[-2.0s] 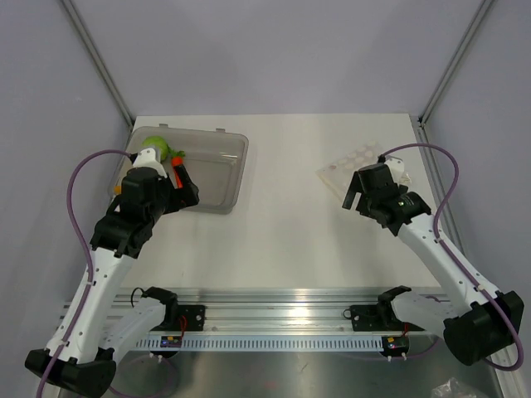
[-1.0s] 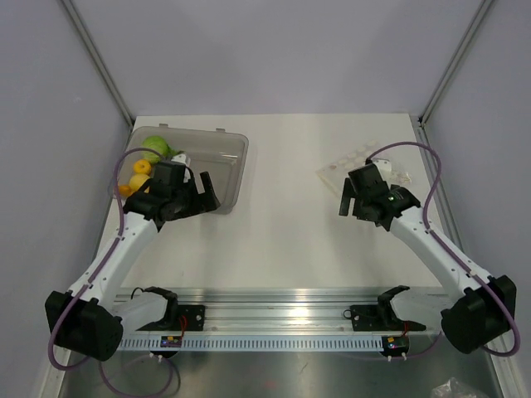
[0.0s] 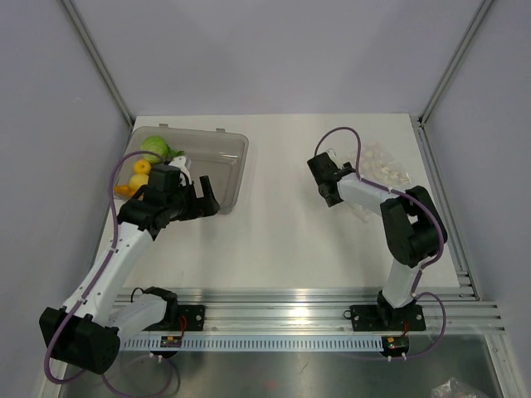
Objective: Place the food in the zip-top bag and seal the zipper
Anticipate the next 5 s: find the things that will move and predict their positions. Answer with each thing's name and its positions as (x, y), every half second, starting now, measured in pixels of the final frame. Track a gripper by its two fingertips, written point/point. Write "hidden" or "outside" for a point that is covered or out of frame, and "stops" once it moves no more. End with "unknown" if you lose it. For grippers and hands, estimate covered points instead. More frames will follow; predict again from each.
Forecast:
clear polka-dot zip-top bag: (368, 178) (371, 176) (373, 174) (372, 172) (330, 187) (310, 196) (314, 205) (311, 208) (300, 205) (272, 191) (270, 183)
robot's left gripper: (191, 211)/(219, 207) (191, 211)/(219, 207) (190, 212)/(218, 208) (193, 208)/(220, 205) (248, 200)/(269, 199) (268, 199)/(279, 196) (271, 202)/(285, 199) (266, 205)/(284, 199) (268, 204)/(268, 204) (226, 197)/(244, 198) (183, 166)/(212, 161)
robot's right gripper: (341, 198)/(359, 190) (348, 193)/(357, 189) (359, 188)/(359, 188) (354, 180)/(354, 180) (320, 185)/(320, 185) (303, 193)/(303, 193) (303, 201)/(303, 201) (298, 204)/(298, 204) (295, 200)/(295, 200) (271, 185)/(271, 185) (261, 172)/(261, 172)

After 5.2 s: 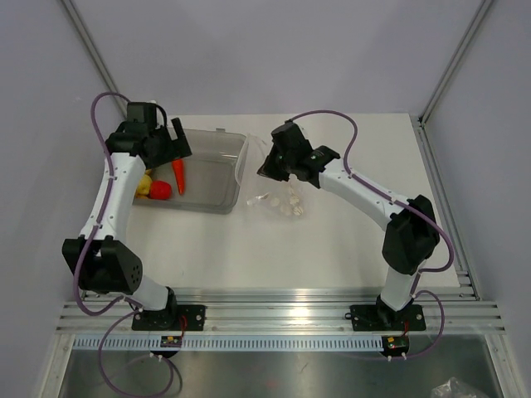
red tomato: (160, 190) (160, 190) (162, 189) (166, 183) (183, 166) (229, 169) (242, 174) (282, 193) (294, 197) stops
robot's left gripper: (161, 163)/(190, 154) (148, 187)/(171, 177) (152, 194)/(174, 185) (158, 188)/(174, 182) (170, 162)/(188, 156) (221, 169)/(238, 165) (232, 173)/(252, 169) (211, 156)/(234, 152) (164, 165)/(185, 155) (168, 166)/(184, 159) (175, 165)/(183, 162)

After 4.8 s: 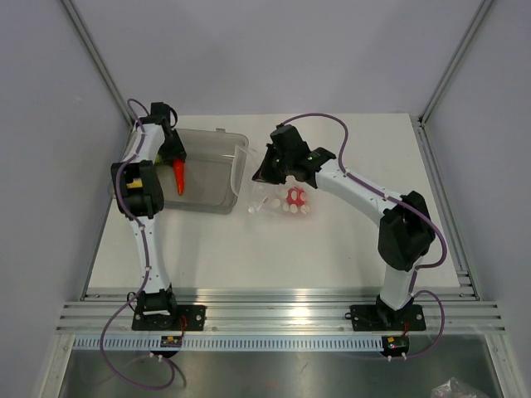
clear polka-dot zip-top bag: (267, 184) (267, 184) (263, 184) (258, 182) (250, 178) (247, 175) stops
red tomato: (296, 197) (296, 197) (292, 197) (284, 197) (262, 198) (260, 198) (261, 197) (261, 196) (263, 194) (266, 192) (269, 192)
orange carrot with green leaves: (178, 172) (182, 151) (212, 147) (232, 152) (235, 159) (249, 187) (251, 195) (252, 194) (252, 193) (255, 192) (257, 192)
green cabbage: (154, 149) (155, 150) hidden (156, 150) (156, 150) (156, 150) hidden (156, 150) (157, 150) (156, 149) (175, 139)
robot's left gripper: (174, 165)/(182, 162) (174, 136)/(183, 133) (209, 136)/(217, 134) (232, 134)/(238, 132) (233, 144)/(239, 143) (231, 155)/(248, 154) (178, 129)/(201, 121) (147, 149)/(173, 141) (144, 150)/(169, 145) (152, 149)/(165, 147) (170, 141)/(182, 139)
robot's right gripper: (255, 179)/(255, 179) (254, 178)/(254, 178) (250, 177)/(250, 177) (245, 175)/(245, 175) (241, 166)/(241, 166) stops

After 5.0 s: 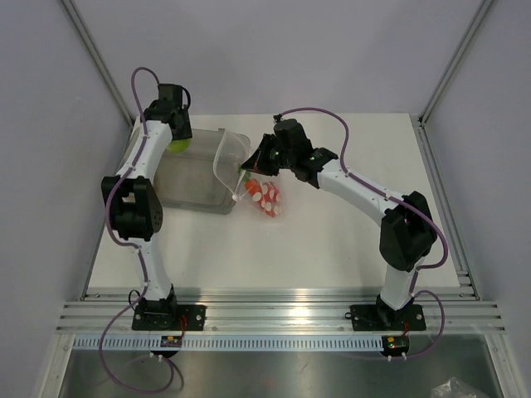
clear polka-dot zip-top bag: (247, 174) (249, 175) (252, 177) (253, 185) (253, 194) (254, 196) stops
red tomato: (269, 192) (272, 192) (277, 193) (275, 203) (273, 214) (274, 215) (276, 215) stops
orange carrot with green leaves: (257, 192) (260, 193) (264, 195) (263, 205) (261, 217) stops
green cabbage: (177, 138) (191, 143) (225, 161) (244, 177) (260, 192) (264, 194) stops
robot's left gripper: (170, 139)/(183, 137) (183, 146)/(196, 143) (219, 163)/(230, 161) (230, 169)/(240, 166) (210, 156)/(233, 153) (143, 157)/(166, 146) (127, 179)/(149, 169) (118, 175)/(135, 164) (120, 190)/(137, 179) (126, 193)/(136, 187) (120, 195)/(131, 188)

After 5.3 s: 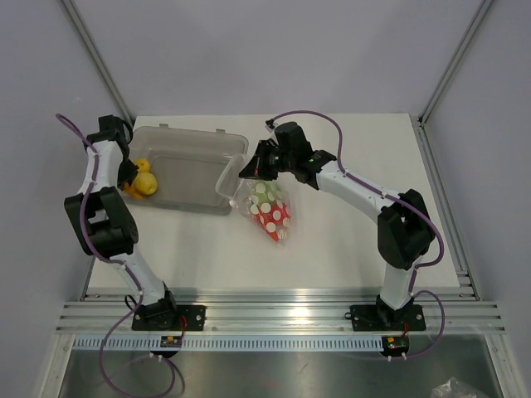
orange ginger root: (131, 189) (166, 156) (211, 153) (231, 178) (244, 197) (251, 206) stops
large yellow lemon: (145, 183) (146, 181) (151, 178) hidden hidden (152, 177) (151, 177) (150, 177) (151, 177) (150, 168) (198, 159)
robot's left gripper: (122, 188)/(127, 185) (134, 150)/(140, 146) (200, 154)/(205, 151) (222, 178)/(226, 177) (229, 199)/(247, 194) (190, 175)/(205, 169) (140, 176)/(166, 162) (135, 185)/(157, 170) (142, 185)/(159, 171) (143, 176)/(158, 164) (194, 165)/(212, 159)

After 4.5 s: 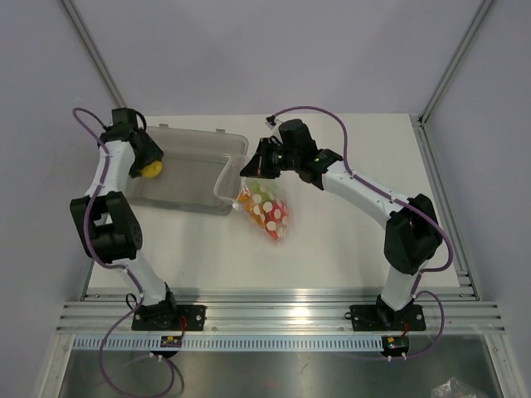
red tomato: (277, 211) (277, 211) (278, 210) (276, 214) (274, 217) (271, 223) (273, 225) (276, 223) stops
orange carrot with green leaves: (264, 220) (264, 220) (268, 220) (265, 222) (260, 223) (256, 230) (259, 231) (262, 229) stops
orange ginger root: (250, 205) (251, 206) (258, 212) (256, 212) (251, 213) (247, 219) (248, 221) (250, 221) stops
large yellow lemon: (150, 167) (200, 160) (229, 182) (239, 189) (260, 201) (264, 209) (265, 210) stops
small yellow-orange fruit: hidden (151, 163) (150, 161) hidden hidden hidden (151, 162) (151, 162) (153, 162) (187, 149) (219, 179)
robot's left gripper: (143, 173)/(159, 160) (199, 169)/(216, 163) (232, 191)/(250, 183) (229, 188)/(251, 182) (231, 187)/(252, 180) (182, 167)/(204, 155) (142, 172)/(162, 154) (141, 168)/(159, 152) (148, 168)/(160, 158) (188, 149)/(204, 142) (225, 189)/(238, 184)

